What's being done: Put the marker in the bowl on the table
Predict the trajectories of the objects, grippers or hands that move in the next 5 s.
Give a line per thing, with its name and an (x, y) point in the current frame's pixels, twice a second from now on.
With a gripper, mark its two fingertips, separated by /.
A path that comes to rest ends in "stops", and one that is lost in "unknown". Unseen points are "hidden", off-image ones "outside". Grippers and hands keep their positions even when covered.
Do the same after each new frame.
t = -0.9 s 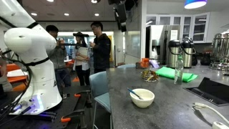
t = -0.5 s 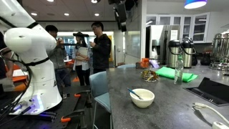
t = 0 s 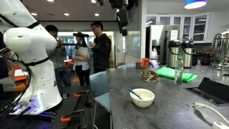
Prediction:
gripper: (126, 36)/(122, 33) (114, 54)/(116, 52) (115, 57)/(117, 54) (122, 63)/(124, 60) (135, 78)/(136, 73) (131, 88)/(134, 83) (138, 91)/(140, 86) (139, 97)/(141, 93) (139, 100)/(141, 96) (138, 98)/(139, 97) (138, 96)/(139, 95)

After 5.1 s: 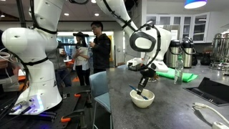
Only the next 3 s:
blue marker: (138, 92) (138, 82) (132, 80) (128, 86) (128, 91) stops
gripper: (139, 94)/(139, 93) (139, 84)/(139, 83) (133, 81)/(133, 81) (129, 87)/(129, 86) (128, 88)/(128, 85) (124, 75)/(124, 72) (127, 68)/(126, 66)

